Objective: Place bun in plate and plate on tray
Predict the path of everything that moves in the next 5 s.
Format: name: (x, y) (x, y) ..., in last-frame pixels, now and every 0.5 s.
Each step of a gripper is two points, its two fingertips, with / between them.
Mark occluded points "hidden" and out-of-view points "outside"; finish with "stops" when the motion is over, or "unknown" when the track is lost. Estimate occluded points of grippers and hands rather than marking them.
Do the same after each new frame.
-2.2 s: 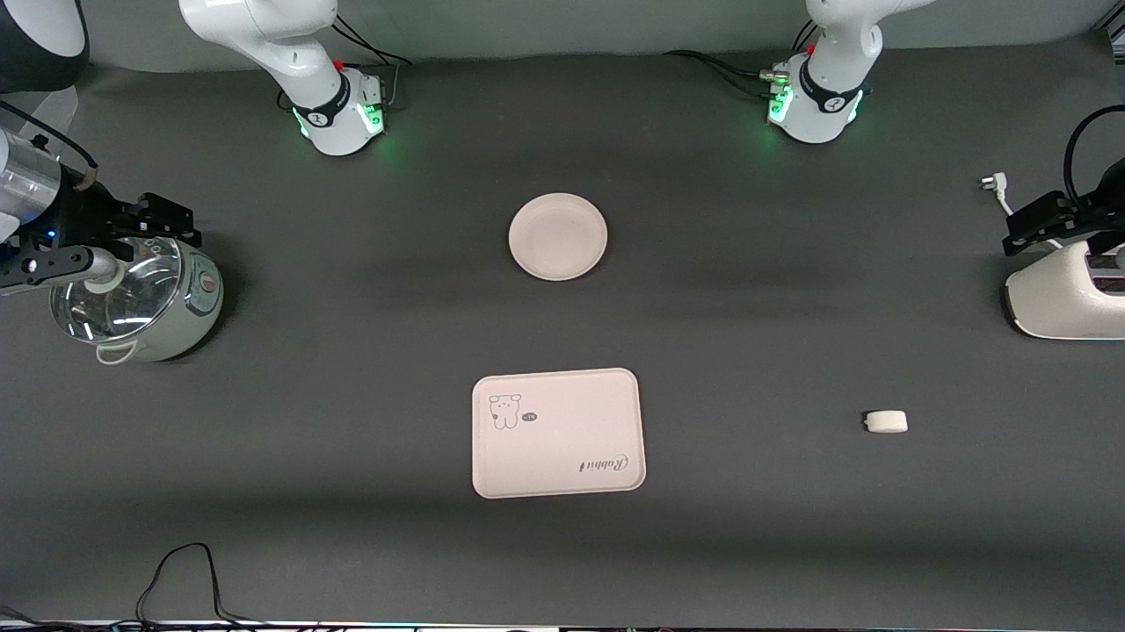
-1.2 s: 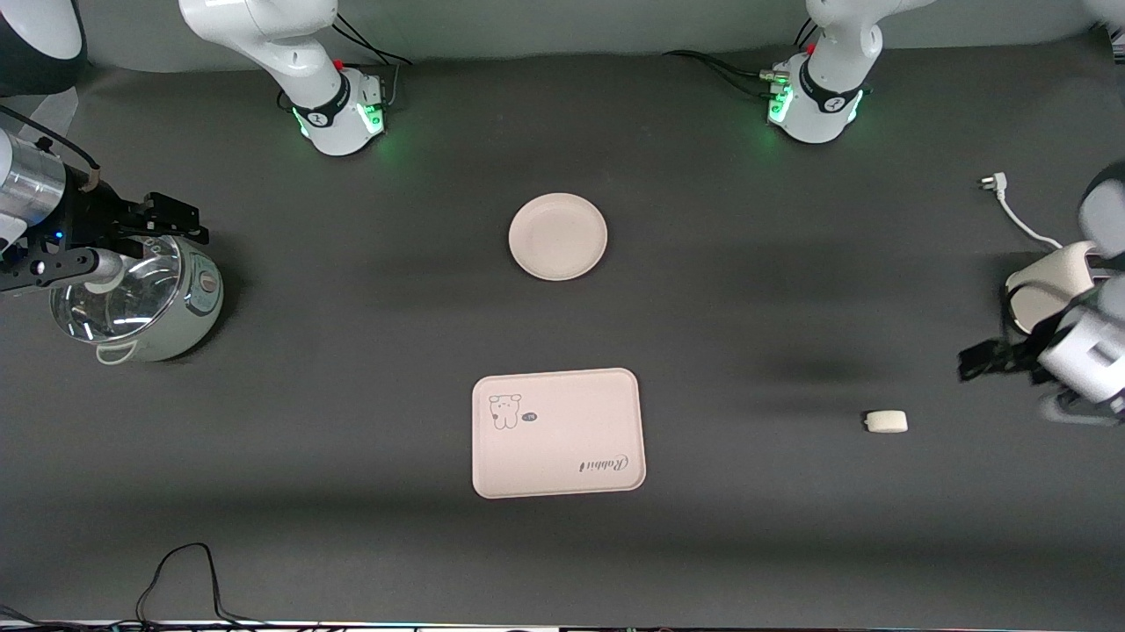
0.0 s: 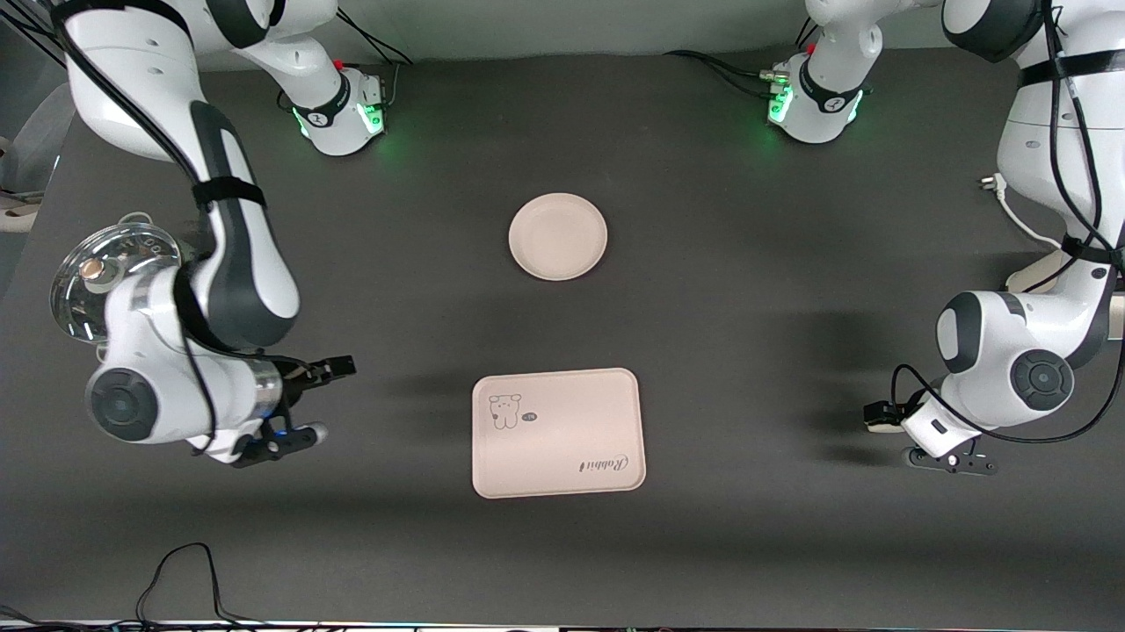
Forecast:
small white bun: (886, 421) hidden hidden hidden hidden hidden hidden hidden (557, 237) stops
robot's left gripper: (872, 421)/(921, 426) (884, 424)/(898, 425) (862, 399)/(868, 399) (700, 299)/(707, 298) (541, 223)/(547, 222) (547, 235)/(554, 234) (540, 241)/(567, 234) (556, 257)/(600, 244) (703, 356)/(758, 341) (857, 368)/(924, 358) (980, 354)/(1053, 349)
robot's right gripper: (298, 384)/(349, 368) (336, 383)/(386, 368) (332, 386)/(383, 371) (328, 388)/(379, 374) (326, 389)/(377, 374) (326, 389)/(377, 375) (326, 385)/(377, 370) (335, 375)/(386, 358) (333, 350)/(385, 331) (322, 341)/(374, 322) (343, 309)/(393, 289)

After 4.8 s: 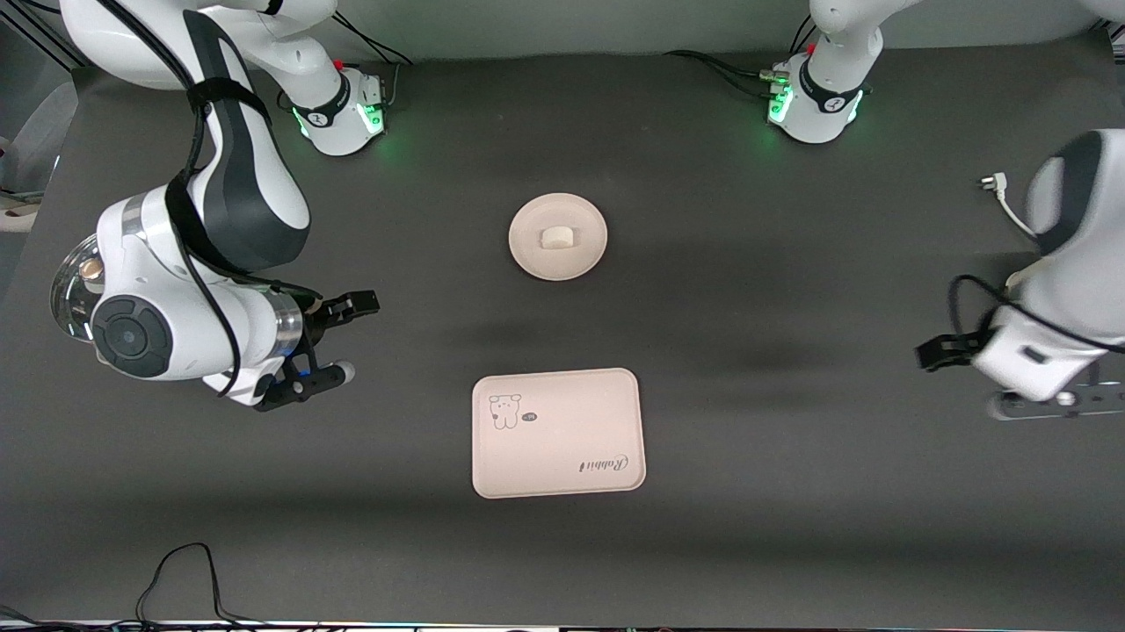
small white bun: (557, 237) (557, 237) (557, 237) (557, 237) (557, 237) (557, 237) (557, 236) (557, 234) (547, 252) (531, 284) (515, 315)
round beige plate: (557, 237) (557, 237) (557, 237) (557, 237) (557, 237) (557, 237) (557, 236) (557, 234) (547, 251) (531, 281) (515, 311)
robot's left gripper: (937, 364)/(1010, 357) (1010, 322)/(1085, 315) (976, 274)/(1052, 271) (978, 278)/(1055, 276) (964, 257)/(1037, 258) (953, 248)/(1026, 250) stops
robot's right gripper: (322, 324)/(374, 305) (391, 281)/(436, 261) (448, 257)/(492, 243) (473, 246)/(517, 236) (479, 253)/(521, 245) (484, 240)/(524, 233) (495, 233)/(522, 229) (511, 230)/(514, 230) (511, 233)/(513, 233) (478, 232)/(481, 232) (441, 274)/(443, 274)

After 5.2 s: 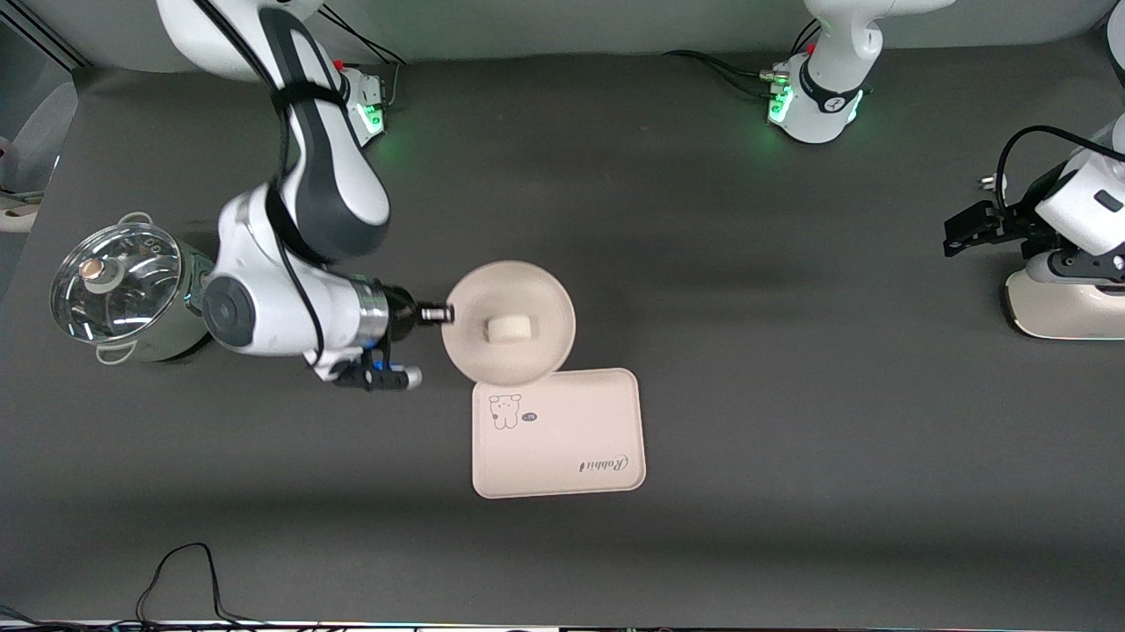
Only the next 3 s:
small white bun: (508, 328) (531, 382) (554, 434) stops
round beige plate: (508, 323) (532, 377) (555, 429) stops
robot's left gripper: (949, 250)/(1021, 252) (943, 254)/(1014, 256) (938, 254)/(1008, 257) (943, 252)/(1014, 254) (943, 259)/(1014, 261) (952, 272)/(1025, 275) (962, 273)/(1037, 276)
robot's right gripper: (448, 312)/(451, 312) (476, 384)/(478, 384) (508, 413)/(509, 413) (507, 415)/(509, 415) (494, 414)/(514, 416) (401, 382)/(447, 372) (269, 294)/(323, 277)

